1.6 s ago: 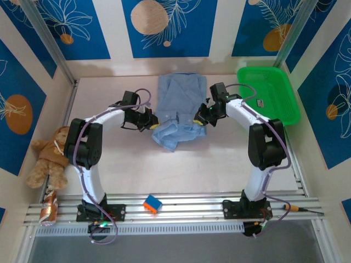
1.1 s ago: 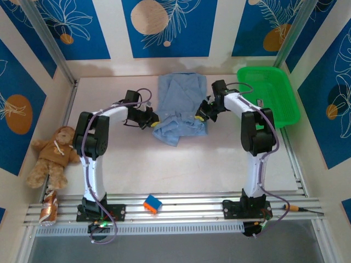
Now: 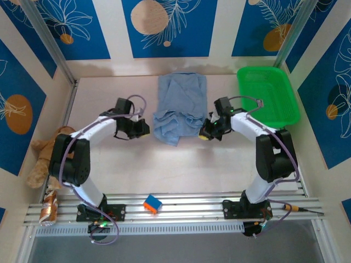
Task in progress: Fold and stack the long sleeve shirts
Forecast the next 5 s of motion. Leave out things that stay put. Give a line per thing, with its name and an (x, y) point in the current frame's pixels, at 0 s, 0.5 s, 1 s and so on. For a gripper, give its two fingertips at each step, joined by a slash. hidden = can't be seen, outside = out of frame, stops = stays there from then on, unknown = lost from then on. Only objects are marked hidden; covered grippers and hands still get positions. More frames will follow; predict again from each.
robot's left gripper: (149, 133)/(150, 133) (156, 140)/(157, 140) (160, 128)/(162, 127) (161, 115)/(162, 115) (168, 94)/(169, 93) (148, 86)/(156, 80) (132, 130)/(144, 128) (130, 156)/(141, 150) (116, 133)/(133, 130) (102, 133)/(122, 134) (102, 134)/(123, 134)
robot's right gripper: (200, 136)/(200, 136) (191, 142)/(191, 142) (191, 129)/(192, 129) (194, 107)/(195, 108) (192, 99)/(197, 102) (182, 119)/(184, 120) (178, 96)/(181, 97) (173, 97)/(180, 100) (155, 130)/(164, 125) (158, 134)/(165, 128) (166, 130)/(167, 129)

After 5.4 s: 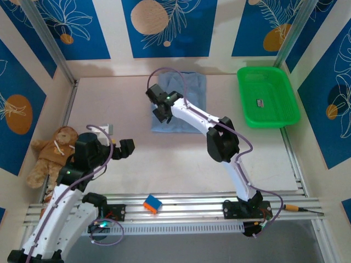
light blue long sleeve shirt: (179, 103) (179, 103) (179, 103) (179, 103) (179, 103) (178, 103) (177, 104) (177, 106) (176, 111) (175, 121) (175, 129)
robot's left gripper: (115, 141)/(132, 140) (130, 147)/(145, 145) (143, 149)/(157, 145) (153, 138)/(166, 132) (154, 136)/(167, 130) (154, 135)/(167, 130) (152, 135)/(165, 129) (152, 136)/(163, 130) (151, 128)/(154, 127) (135, 124)/(140, 123) (119, 127)/(133, 121)
robot's right gripper: (166, 112)/(166, 112) (174, 103)/(175, 103) (178, 100)/(184, 97) (202, 109)/(210, 109) (197, 107)/(204, 109) (192, 108)/(199, 110) (197, 111)/(197, 111) (201, 120)/(202, 120) (199, 124)/(199, 125) (168, 159)/(171, 160) (180, 151)/(190, 153)

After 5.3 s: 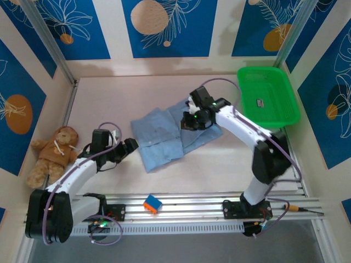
light blue long sleeve shirt: (175, 134) (175, 134) (175, 134) (175, 134) (175, 133) (177, 132) (172, 134) (160, 141) (150, 142) (149, 141) (154, 142)
robot's left gripper: (129, 153)/(138, 145) (137, 151)/(145, 144) (141, 148)/(149, 141) (135, 151)/(145, 144) (136, 152)/(147, 147) (150, 142)/(153, 141) (138, 142)/(138, 142) (121, 145)/(122, 145) (121, 130)/(122, 130) (123, 129)/(123, 129) (126, 123)/(126, 123)
robot's right gripper: (182, 128)/(182, 128) (170, 129)/(170, 129) (172, 131)/(172, 131) (172, 131)/(172, 131) (171, 131)/(172, 131) (170, 131)/(171, 131) (168, 133)/(169, 133) (153, 142)/(154, 142) (140, 143)/(140, 143) (157, 127)/(161, 129) (191, 136)/(195, 138)

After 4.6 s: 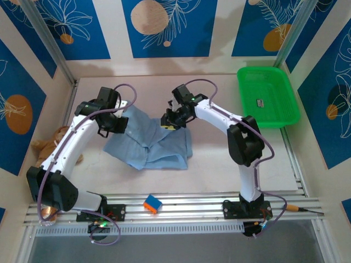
light blue long sleeve shirt: (150, 140) (155, 142) (159, 143) (163, 141) (164, 140) (164, 140) (164, 141) (164, 142) stops
robot's left gripper: (122, 128)/(122, 128) (131, 122)/(131, 122) (159, 128)/(159, 128) (172, 134)/(172, 134) (179, 135)/(188, 136) (163, 109)/(176, 105) (162, 118)/(165, 118) (156, 124)/(160, 124) (144, 107)/(157, 104) (146, 158)/(156, 154) (145, 170)/(155, 167)
robot's right gripper: (162, 126)/(166, 127) (190, 140)/(193, 141) (187, 143)/(189, 143) (187, 143)/(189, 144) (186, 141)/(192, 143) (196, 141)/(205, 145) (174, 140)/(177, 141) (182, 153)/(184, 153) (182, 135)/(193, 137) (180, 139)/(191, 138) (174, 141)/(185, 139)

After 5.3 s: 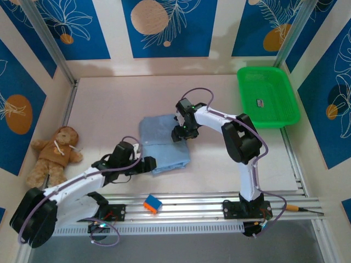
light blue long sleeve shirt: (164, 144) (188, 135) (211, 126) (226, 120) (204, 132) (192, 148) (192, 148) (192, 148) (193, 138) (186, 130) (177, 123)
robot's left gripper: (144, 167)/(156, 164) (127, 145)/(142, 142) (120, 146)/(137, 143) (116, 134)/(134, 132) (109, 140)/(128, 137) (108, 145)/(126, 141) (122, 145)/(139, 141) (160, 153)/(162, 153) (172, 133)/(174, 133) (119, 104)/(135, 99) (115, 132)/(133, 131)
robot's right gripper: (176, 141)/(185, 139) (175, 141)/(175, 141) (197, 124)/(197, 124) (237, 108)/(237, 108) (192, 146)/(192, 145) (178, 164)/(183, 156) (180, 153)/(187, 150) (213, 172)/(214, 172) (190, 164)/(191, 165) (154, 135)/(157, 136) (178, 118)/(191, 115)

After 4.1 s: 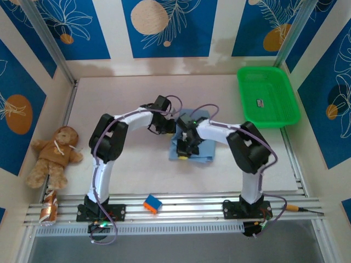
light blue long sleeve shirt: (193, 136) (184, 129) (175, 121) (166, 114) (157, 112) (150, 111) (146, 110) (129, 105) (116, 101) (109, 98) (108, 97)
robot's left gripper: (172, 132)/(176, 131) (108, 95)/(126, 90) (109, 136)/(127, 135) (93, 128)/(115, 126) (98, 124)/(119, 120) (137, 115)/(156, 113) (147, 117)/(164, 119) (125, 111)/(140, 112) (113, 109)/(128, 112) (107, 103)/(123, 107) (87, 106)/(109, 103)
robot's right gripper: (181, 158)/(181, 158) (150, 133)/(155, 135) (184, 126)/(196, 121) (161, 127)/(172, 122) (130, 116)/(143, 118) (178, 93)/(196, 95) (194, 136)/(212, 136) (196, 136)/(213, 135) (197, 134)/(214, 134) (199, 135)/(216, 135) (226, 130)/(245, 135)

